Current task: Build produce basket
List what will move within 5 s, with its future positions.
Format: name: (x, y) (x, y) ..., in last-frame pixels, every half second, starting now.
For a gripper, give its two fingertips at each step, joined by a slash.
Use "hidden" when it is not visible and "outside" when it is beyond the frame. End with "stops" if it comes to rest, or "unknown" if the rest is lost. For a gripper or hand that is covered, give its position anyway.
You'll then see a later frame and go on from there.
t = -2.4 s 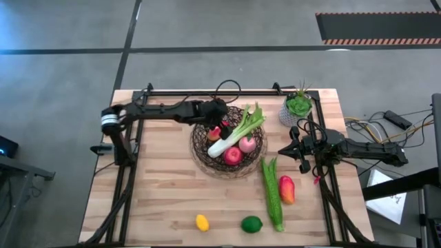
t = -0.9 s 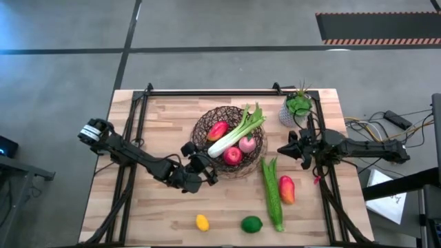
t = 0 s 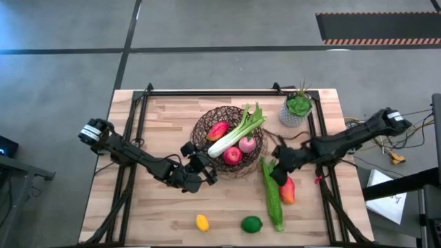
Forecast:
long green leafy vegetable: (273, 195) (273, 195) (273, 195) (274, 194) (274, 189) (265, 189) (264, 186) (259, 186) (255, 187) (249, 180) (238, 163)
robot's left gripper: (210, 145)/(222, 160) (208, 146)/(219, 160) (207, 147)/(218, 160) (207, 147)/(218, 160) (215, 153)/(224, 170) (236, 173)/(239, 194) (261, 178)/(260, 200) (264, 180)/(262, 201) (264, 187)/(263, 196) (257, 184)/(257, 185) (239, 153)/(239, 154)
robot's right gripper: (270, 174)/(273, 169) (265, 183)/(270, 176) (264, 182)/(274, 171) (262, 178)/(265, 174) (263, 177)/(263, 176) (256, 193)/(256, 193) (257, 186)/(257, 186) (254, 185)/(254, 185) (246, 190)/(246, 189) (258, 201)/(258, 191) (282, 212)/(281, 202)

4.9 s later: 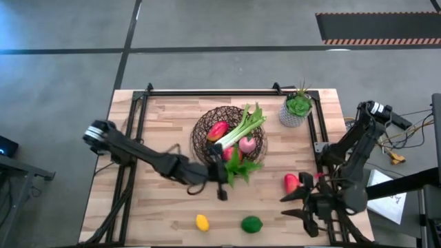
long green leafy vegetable: (238, 167) (235, 147) (231, 127) (229, 118) (224, 124) (224, 123) (225, 122) (228, 120) stops
red-orange mango: (217, 131) (221, 130) (225, 130) (227, 130) hidden hidden hidden hidden hidden hidden hidden
robot's left gripper: (243, 166)/(244, 168) (227, 113)/(228, 115) (231, 118)/(232, 119) (232, 121)/(233, 123) (230, 117)/(235, 124) (227, 114)/(232, 121) (225, 113)/(228, 115) (230, 117)/(233, 122) (225, 131)/(227, 139) (207, 194)/(208, 202) (204, 204)/(212, 212)
robot's right gripper: (283, 211)/(282, 201) (274, 213)/(274, 206) (274, 212)/(274, 207) (274, 212)/(274, 207) (274, 211)/(273, 207) (273, 210)/(273, 206) stops

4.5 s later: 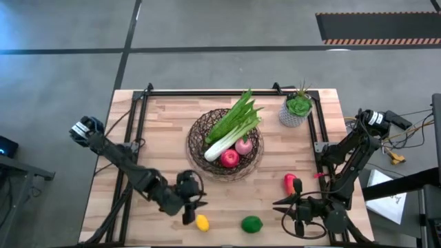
yellow lemon: (202, 223) (202, 223) (202, 223) (202, 223) (204, 214) (208, 190) (212, 166) (215, 153) (216, 157) (217, 161) (217, 164)
robot's left gripper: (207, 194)/(208, 202) (204, 204)/(212, 212) (193, 212)/(206, 216) (197, 221)/(210, 225) (196, 220)/(206, 224) (201, 207)/(207, 212) (220, 152)/(225, 160) (215, 151)/(220, 158) (219, 153)/(224, 162) (219, 150)/(226, 164) (229, 152)/(234, 169)

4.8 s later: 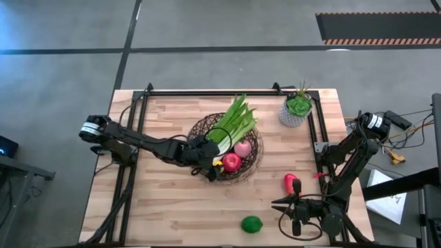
red-orange mango: (292, 187) (292, 187) (292, 187) (293, 189) (297, 195) (299, 197) (295, 194) (282, 185) (270, 182) (258, 184) (255, 185)
robot's left gripper: (217, 150)/(224, 165) (239, 169)/(241, 189) (243, 171)/(246, 189) (242, 171)/(246, 189) (240, 171)/(243, 188) (240, 170)/(243, 188) (240, 171)/(243, 188) (240, 170)/(243, 187) (250, 175)/(251, 194) (258, 175)/(258, 194) (258, 179)/(258, 191)
robot's right gripper: (271, 206)/(271, 204) (280, 200)/(280, 198) (294, 182)/(298, 175) (289, 182)/(298, 173) (289, 192)/(297, 183) (292, 195)/(300, 185) (289, 203)/(298, 194) (278, 194)/(282, 185) (261, 184)/(264, 172) (250, 188)/(253, 175) (245, 190)/(249, 175)

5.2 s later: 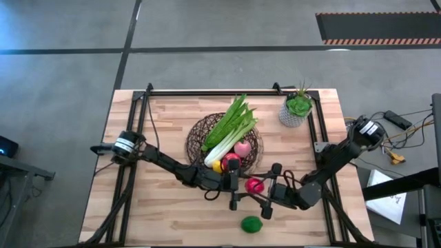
red-orange mango: (254, 186) (247, 183) (212, 141) (207, 139) (204, 143) (205, 149) stops
green lime: (252, 224) (252, 224) (252, 224) (252, 224) (252, 224) (252, 224) (252, 224) (252, 224) (252, 224) (250, 222) (243, 212)
robot's left gripper: (257, 180)/(257, 192) (247, 176)/(248, 187) (205, 141)/(212, 148) (201, 138)/(208, 145) (201, 142)/(210, 153) (212, 146)/(218, 162) (240, 190)/(237, 209) (253, 207)/(250, 227) (253, 216)/(253, 237) (253, 217)/(256, 237) (252, 215)/(255, 232)
robot's right gripper: (245, 192)/(249, 175) (266, 196)/(271, 174) (265, 200)/(271, 182) (266, 198)/(272, 180) (266, 199)/(272, 181) (275, 198)/(282, 180) (287, 223)/(288, 203) (288, 223)/(288, 203) (286, 231)/(285, 212) (284, 235)/(284, 216) (284, 235)/(284, 216)

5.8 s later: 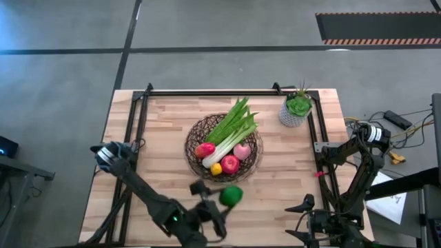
red-orange mango: (205, 149) (204, 148) (202, 145) (199, 143) (197, 143) hidden hidden hidden (196, 138) stops
green lime: (231, 196) (222, 159) (218, 149) (218, 151) (218, 153) (215, 151) (211, 149) (209, 147) stops
robot's left gripper: (229, 188)/(236, 201) (217, 150)/(227, 159) (214, 145)/(224, 152) (213, 144)/(226, 154) (212, 139)/(225, 150) (208, 136)/(219, 145) (208, 132)/(219, 142) (207, 140)/(217, 151) (207, 136)/(217, 146) (212, 159)/(222, 172) (200, 184)/(209, 197)
robot's right gripper: (284, 235)/(284, 216) (284, 235)/(283, 216) (284, 234)/(283, 215) (284, 235)/(283, 216) (284, 234)/(283, 215) (284, 234)/(283, 215) (284, 234)/(283, 215) (284, 234)/(283, 215) (283, 234)/(283, 215) (281, 237)/(280, 218) (262, 226)/(259, 209)

